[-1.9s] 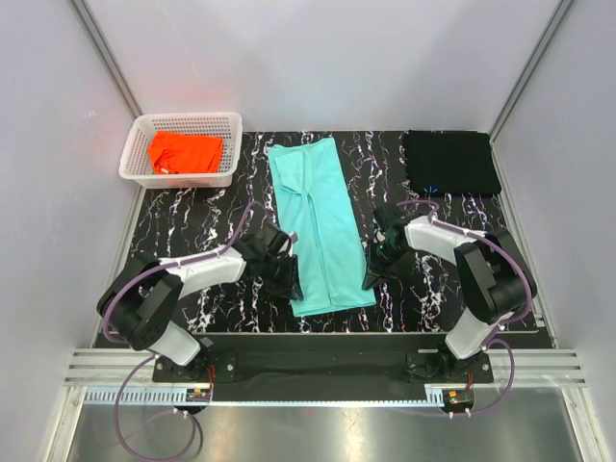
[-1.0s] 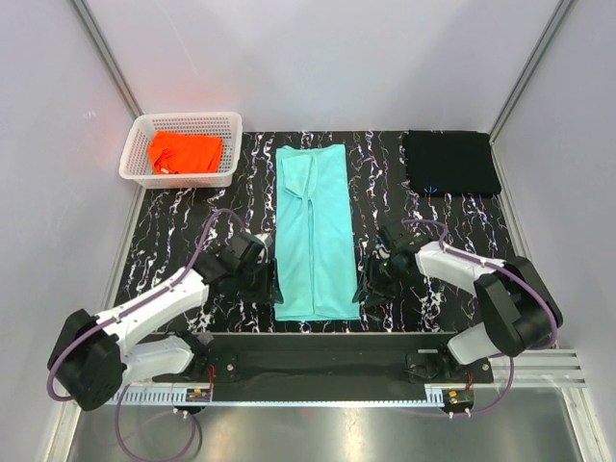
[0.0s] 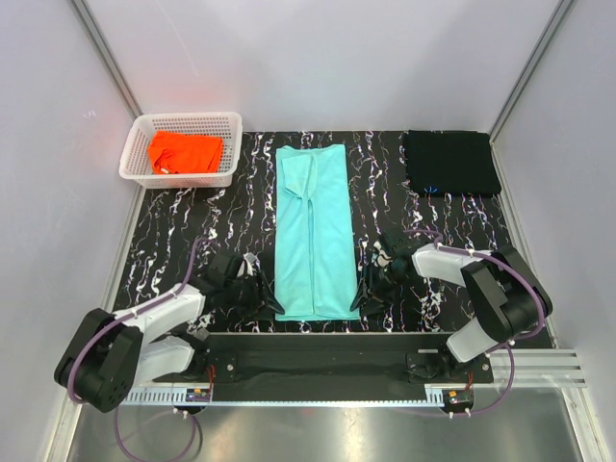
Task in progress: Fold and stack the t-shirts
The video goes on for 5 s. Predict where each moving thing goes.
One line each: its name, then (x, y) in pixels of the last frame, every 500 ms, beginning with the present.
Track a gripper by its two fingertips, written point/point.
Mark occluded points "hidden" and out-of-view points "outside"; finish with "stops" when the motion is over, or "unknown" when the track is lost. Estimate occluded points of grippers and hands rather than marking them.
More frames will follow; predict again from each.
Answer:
turquoise t-shirt: (315, 234) (315, 234) (312, 211) (311, 190) (311, 183) (312, 181) (312, 181) (313, 185) (312, 221) (311, 243) (312, 241)
robot's left gripper: (272, 318)/(283, 312) (277, 318)/(277, 318) (283, 272)/(283, 272) (277, 193)/(277, 193) (281, 182)/(281, 182) (276, 180)/(281, 176) (265, 180)/(273, 176) (284, 219)/(291, 217) (287, 271)/(295, 270) (281, 275)/(291, 274) (276, 258)/(283, 254)
robot's right gripper: (351, 309)/(361, 314) (355, 315)/(356, 315) (345, 274)/(345, 274) (341, 198)/(341, 198) (344, 190)/(344, 190) (342, 177)/(345, 181) (360, 180)/(364, 186) (332, 220)/(334, 222) (347, 264)/(350, 265) (351, 280)/(356, 283) (339, 248)/(341, 250)

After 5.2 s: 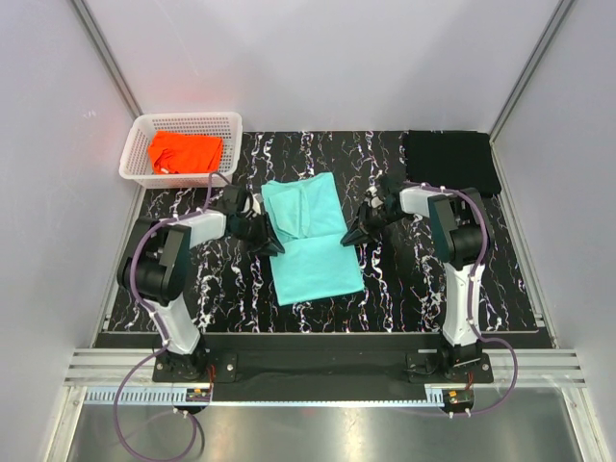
turquoise t-shirt: (312, 240) (309, 236) (309, 236) (311, 230) (311, 230) (311, 230) (314, 238) (319, 242) (324, 242) stops
robot's left gripper: (276, 254)/(283, 251) (271, 241)/(279, 237) (295, 236)/(301, 232) (288, 233)/(298, 229) (274, 230)/(281, 228) (274, 222)/(280, 220) (275, 237)/(280, 235) (257, 230)/(270, 227) (255, 285)/(268, 275) (280, 312)/(289, 296) (286, 311)/(290, 298)
robot's right gripper: (342, 242)/(344, 244) (347, 232)/(349, 235) (328, 224)/(330, 226) (348, 228)/(352, 233) (353, 226)/(357, 229) (340, 221)/(342, 223) (345, 236)/(347, 238) (356, 231)/(367, 237) (371, 260)/(386, 273) (368, 295)/(377, 313) (365, 290)/(370, 305)

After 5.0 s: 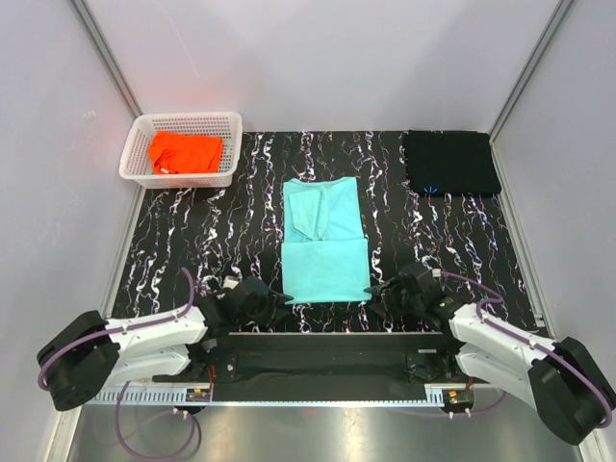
turquoise t-shirt: (324, 242) (324, 242) (324, 242) (323, 243) (324, 254) (323, 250) (322, 245) (321, 238) (322, 225) (323, 212) (319, 223)
robot's left gripper: (286, 311)/(290, 298) (287, 310)/(290, 299) (287, 307)/(289, 299) (284, 303)/(284, 303) (281, 311)/(281, 311) (286, 319)/(286, 319) (287, 275)/(287, 275) (283, 230)/(283, 230) (286, 200)/(286, 200) (285, 186)/(285, 186) (272, 222)/(272, 222)
robot's right gripper: (366, 290)/(370, 306) (365, 289)/(369, 302) (365, 292)/(367, 299) (365, 299)/(365, 299) (367, 309)/(367, 309) (366, 320)/(366, 320) (362, 288)/(362, 288) (359, 243)/(359, 243) (359, 218)/(359, 218) (359, 209)/(359, 209) (355, 239)/(355, 239)

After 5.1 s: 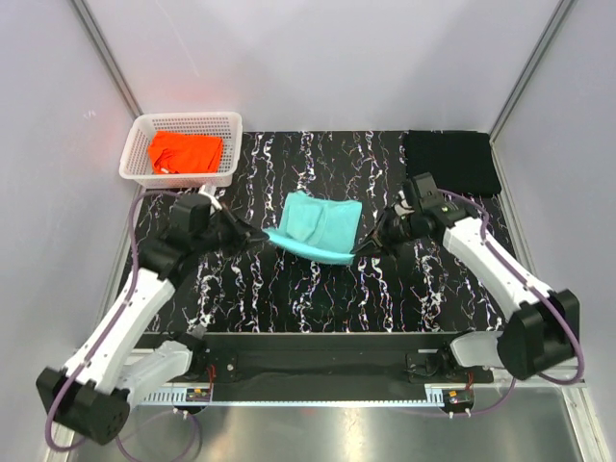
turquoise t-shirt: (318, 228) (308, 271) (307, 270) (308, 253) (308, 243) (308, 243) (310, 246) (314, 252) stops
robot's left gripper: (267, 236)/(267, 236) (256, 274)/(256, 274) (265, 252)/(265, 252) (282, 205)/(282, 205) (263, 186)/(281, 180) (255, 227)/(275, 223) (267, 266)/(285, 258) (254, 239)/(274, 233) (259, 239)/(276, 234) (268, 236)/(277, 232) (275, 231)/(278, 230)
robot's right gripper: (352, 253)/(352, 253) (348, 296)/(348, 296) (351, 277)/(351, 277) (357, 234)/(358, 238) (377, 207)/(386, 217) (356, 240)/(371, 254) (354, 237)/(369, 251) (353, 226)/(365, 235) (341, 216)/(351, 221) (338, 220)/(347, 224) (336, 220)/(342, 222)

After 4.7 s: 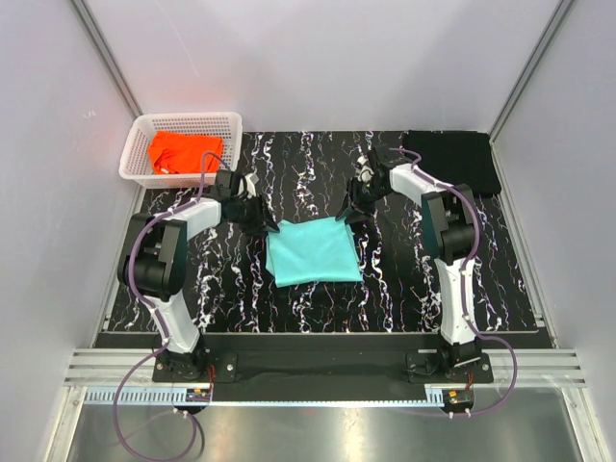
turquoise t-shirt: (314, 251) (314, 251) (316, 249) (319, 246) (321, 243) (322, 243) (324, 245) (325, 246) stops
robot's left gripper: (271, 233)/(279, 230) (276, 230)/(277, 230) (278, 224)/(278, 224) (269, 220)/(286, 213) (264, 240)/(279, 232) (272, 243)/(284, 236) (279, 241)/(288, 233) (283, 252)/(289, 244) (290, 263)/(293, 258) (282, 260)/(286, 257) (282, 224)/(286, 222)
robot's right gripper: (336, 219)/(344, 223) (339, 223)/(341, 224) (343, 219)/(343, 219) (347, 221)/(349, 222) (352, 212)/(363, 218) (349, 215)/(358, 219) (349, 223)/(354, 225) (348, 225)/(353, 227) (348, 225)/(352, 228) (348, 227)/(354, 230) (347, 208)/(352, 211)

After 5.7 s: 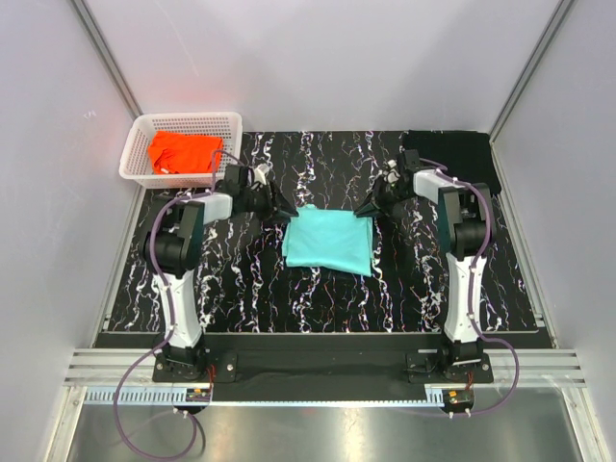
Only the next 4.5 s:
turquoise t-shirt: (330, 240) (330, 240) (330, 240) (330, 240) (329, 256) (327, 257) (327, 256) stops
robot's left gripper: (290, 220)/(298, 214) (295, 211)/(300, 208) (301, 222)/(307, 219) (318, 247)/(322, 245) (310, 275)/(316, 273) (338, 261)/(344, 259) (338, 276)/(348, 273) (358, 285)/(372, 302) (353, 289)/(357, 304) (355, 288)/(355, 288)
robot's right gripper: (354, 213)/(357, 216) (343, 196)/(348, 200) (301, 216)/(302, 217) (301, 220)/(302, 220) (302, 218)/(303, 219) (340, 202)/(341, 204) (357, 226)/(363, 235) (372, 229)/(383, 242) (384, 239)/(396, 253) (380, 230)/(392, 247)

